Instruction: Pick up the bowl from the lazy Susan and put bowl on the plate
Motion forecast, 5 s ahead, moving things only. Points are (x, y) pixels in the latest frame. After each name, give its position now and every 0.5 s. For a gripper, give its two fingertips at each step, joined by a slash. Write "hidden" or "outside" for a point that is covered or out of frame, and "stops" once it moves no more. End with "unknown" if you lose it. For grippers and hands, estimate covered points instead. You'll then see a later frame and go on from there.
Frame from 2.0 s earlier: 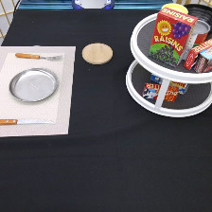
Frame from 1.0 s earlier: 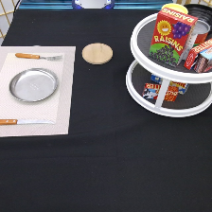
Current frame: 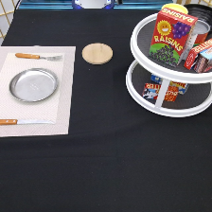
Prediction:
black bowl: (197, 19) (197, 19) (197, 19) (197, 19) (197, 19) (197, 19) (191, 18) (182, 18) (179, 18) stops
red raisins box: (172, 37) (172, 37) (172, 37) (172, 37) (172, 37) (173, 38) (182, 41) (194, 43) (199, 43) stops
green parmesan cheese can: (170, 27) (170, 27) (170, 27) (170, 27) (170, 27) (171, 27) (172, 30) (177, 33) (179, 34) stops
red butter box: (160, 92) (160, 92) (160, 92) (160, 92) (160, 92) (161, 93) (169, 95) (180, 96) (184, 96) stops
yellow and blue pineapple can: hidden hidden hidden hidden hidden hidden (146, 63) (144, 68) (143, 70) stops
gripper: (123, 3)/outside (129, 11)/outside (133, 21)/(155, 3) (131, 33)/(152, 18) (129, 40)/(149, 26) (127, 43)/(147, 31) (125, 49)/(145, 36) (124, 56)/(144, 44) (123, 58)/(143, 45) (114, 41)/(136, 27) (124, 27)/(146, 13)

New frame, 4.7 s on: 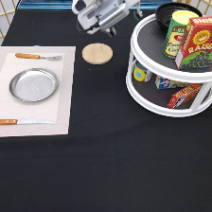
black bowl: (179, 18) (179, 18) (179, 18) (178, 18) (173, 20) (169, 22) (167, 23) (165, 24) (164, 26) stops
red raisins box: (200, 43) (200, 43) (200, 43) (201, 43) (206, 44) (210, 45) (210, 46) (210, 48) (210, 51) (210, 52) (210, 53)
green parmesan cheese can: (180, 34) (180, 34) (180, 34) (181, 35) (186, 36) (191, 37) (193, 37) (196, 37) (198, 37) stops
red butter box: (184, 96) (184, 96) (184, 96) (186, 96) (192, 94) (197, 92) (199, 91) (201, 89) (203, 87) stops
yellow and blue pineapple can: (143, 71) (143, 71) (143, 71) (143, 71) (144, 76) (147, 80) (148, 82) (152, 85) (155, 87) (156, 88) (157, 88)
gripper: (116, 33)/(137, 19) (128, 27)/(150, 14) (125, 33)/(146, 22) (125, 37)/(146, 28) (121, 42)/(141, 33) (120, 50)/(142, 40) (125, 54)/(147, 44) (128, 62)/(150, 51) (132, 66)/(155, 54) (123, 60)/(147, 45) (109, 36)/(137, 22)

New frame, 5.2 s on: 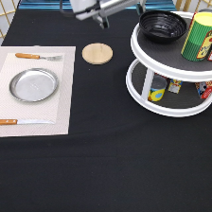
black bowl: (163, 26) (163, 26) (163, 26) (163, 26) (163, 26) (163, 26) (162, 26) (151, 16) (119, 9) (99, 19) (80, 29)
yellow and blue pineapple can: (157, 88) (157, 88) (157, 88) (157, 88) (157, 88) (157, 88) (157, 88) (161, 90) stops
gripper: (109, 27)/(137, 15) (123, 7)/outside (124, 11)/(152, 4) (123, 24)/(149, 20) (128, 24)/(154, 22) (134, 25)/(149, 24) (140, 22)/(141, 22) (130, 8)/(130, 8) outside (69, 10)/(69, 10) (59, 21)/(59, 21)

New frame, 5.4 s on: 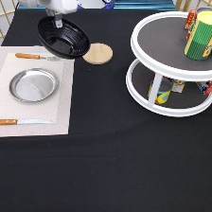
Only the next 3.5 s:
black bowl: (64, 37) (49, 43) (39, 52) (33, 61) (32, 72) (30, 78) (29, 80) (28, 81)
gripper: (57, 27)/(58, 27) (50, 31)/(50, 31) (45, 40)/(45, 40) (42, 46)/(42, 47) (41, 58)/(41, 58) (39, 66)/(39, 66) (38, 69)/(38, 69) (47, 63)/(41, 73)

